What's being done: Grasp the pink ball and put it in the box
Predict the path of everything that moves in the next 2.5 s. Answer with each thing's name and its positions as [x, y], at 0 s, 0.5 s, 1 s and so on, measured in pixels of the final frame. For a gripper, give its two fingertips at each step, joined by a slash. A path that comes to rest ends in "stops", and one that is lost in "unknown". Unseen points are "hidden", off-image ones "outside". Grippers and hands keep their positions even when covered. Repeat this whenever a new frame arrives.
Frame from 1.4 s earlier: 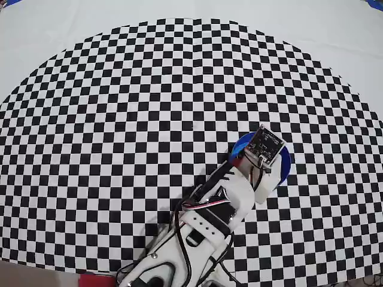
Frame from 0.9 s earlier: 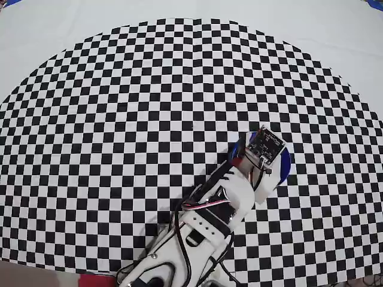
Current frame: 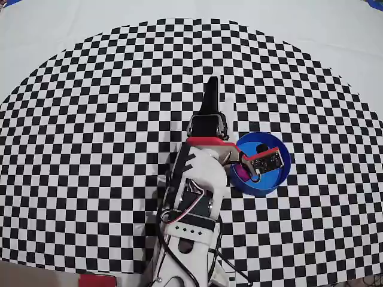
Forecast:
gripper: [235, 76]/[223, 62] [185, 81]/[180, 68] [179, 102]/[179, 101] [182, 125]/[182, 124] stops

